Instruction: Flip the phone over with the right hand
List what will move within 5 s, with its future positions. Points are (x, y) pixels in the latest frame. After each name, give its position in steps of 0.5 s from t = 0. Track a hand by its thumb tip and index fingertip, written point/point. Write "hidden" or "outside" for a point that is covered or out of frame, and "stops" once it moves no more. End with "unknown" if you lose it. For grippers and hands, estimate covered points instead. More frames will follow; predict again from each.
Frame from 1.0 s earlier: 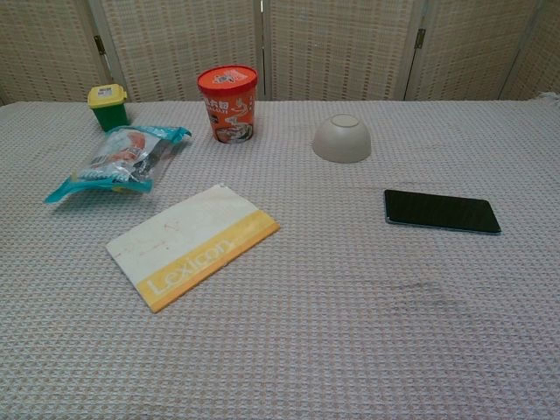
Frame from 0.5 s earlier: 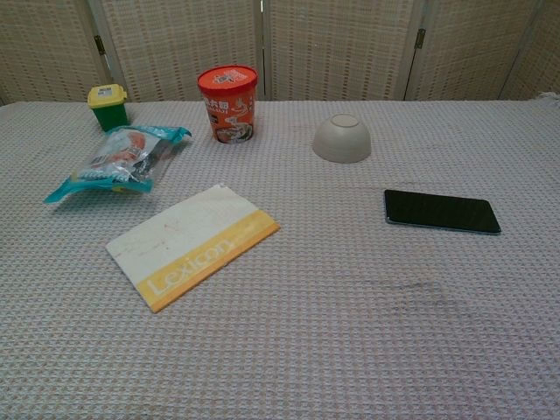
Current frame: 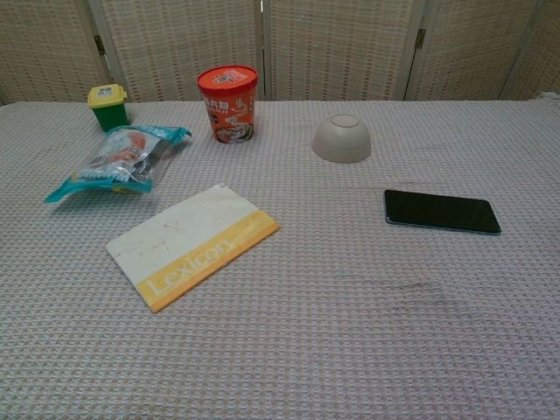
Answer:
blue smartphone with black screen: (441, 212) (441, 212) (441, 212) (441, 212) (441, 212) (439, 211) (436, 211) (431, 227) (423, 226) (412, 204) (405, 204)
right robot hand: outside (496, 213)/(480, 174) (460, 220)/(450, 182) (446, 228)/(435, 190) (441, 230)/(430, 192) (435, 230)/(425, 194) (430, 229)/(421, 196) (427, 244)/(412, 214) (414, 231)/(398, 218) (405, 195)/(395, 181) (417, 170)/(409, 157)

